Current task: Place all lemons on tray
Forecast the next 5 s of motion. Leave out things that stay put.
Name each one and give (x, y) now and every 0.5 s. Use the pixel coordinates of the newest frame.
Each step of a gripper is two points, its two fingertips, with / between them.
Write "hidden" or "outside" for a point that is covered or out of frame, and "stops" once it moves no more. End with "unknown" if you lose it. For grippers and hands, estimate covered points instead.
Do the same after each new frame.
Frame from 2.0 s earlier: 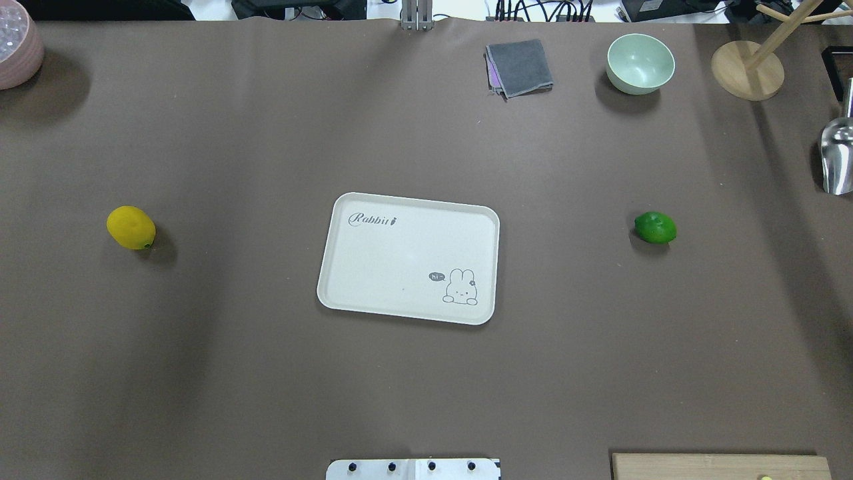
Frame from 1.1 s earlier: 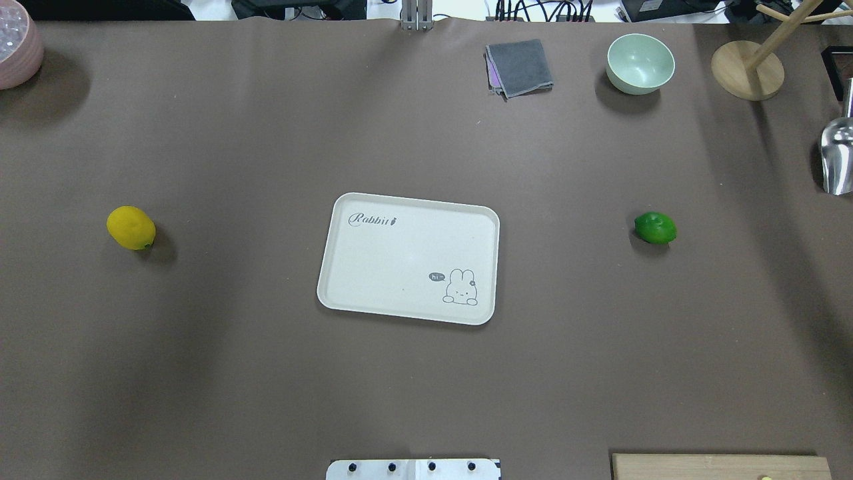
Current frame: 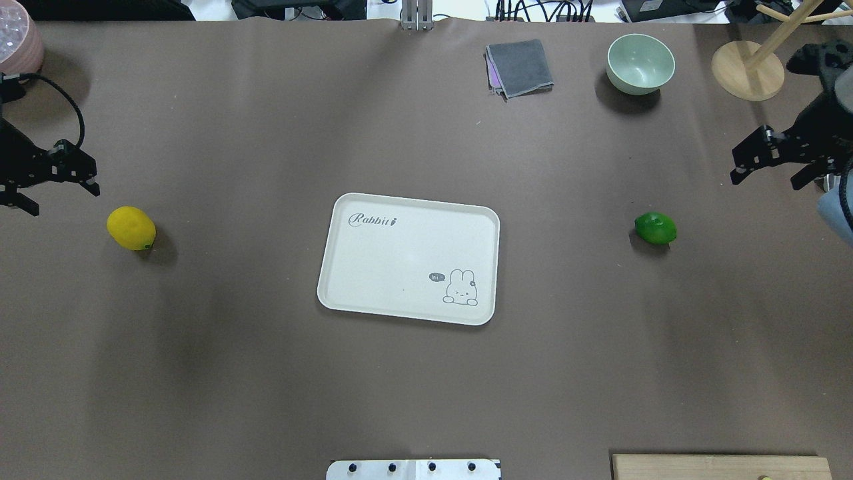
yellow lemon: (131, 228) (131, 228) (130, 229) (127, 233) (124, 236) (116, 228) (102, 202) (95, 172) (133, 155) (207, 160) (283, 201)
green lemon: (654, 228) (654, 228) (655, 228) (655, 228) (656, 228) (645, 210) (594, 191) (521, 209) (483, 220) (470, 227) (462, 228)
robot's left gripper: (40, 210)/(96, 193) (86, 222)/(136, 199) (100, 233)/(147, 208) (107, 248)/(151, 223) (115, 249)/(146, 232) (106, 240)/(140, 229) (87, 210)/(125, 208) (73, 184)/(115, 184) (107, 142)/(154, 141) (193, 158)/(240, 151) (267, 211)/(312, 201)
robot's right gripper: (734, 181)/(790, 185) (667, 209)/(715, 207) (642, 220)/(686, 216) (633, 229)/(677, 225) (634, 234)/(670, 230) (628, 215)/(661, 214) (575, 192)/(609, 193) (498, 210)/(533, 212) (453, 224)/(487, 222) (446, 225)/(486, 220) (466, 203)/(508, 199)

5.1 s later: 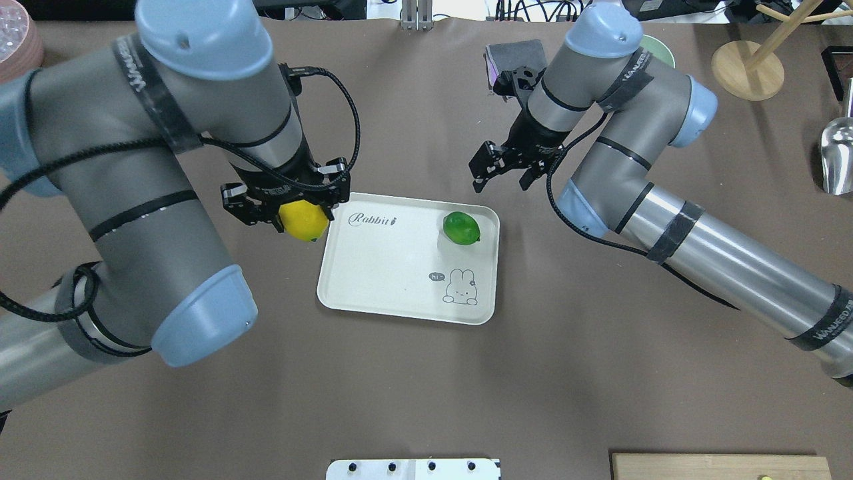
yellow lemon: (303, 217) (343, 243) (366, 241) (373, 248) stops
robot's left gripper: (283, 225)/(327, 215) (327, 252)/(367, 244) (349, 247)/(385, 240) (359, 256)/(394, 249) (353, 256)/(403, 246) (309, 224)/(361, 216) (159, 169)/(214, 166) outside/(54, 154) outside outside outside
robot's right gripper: (477, 190)/(520, 188) (540, 178)/(579, 174) (623, 201)/(658, 190) (727, 176)/(764, 170) (821, 176)/outside outside outside outside stops

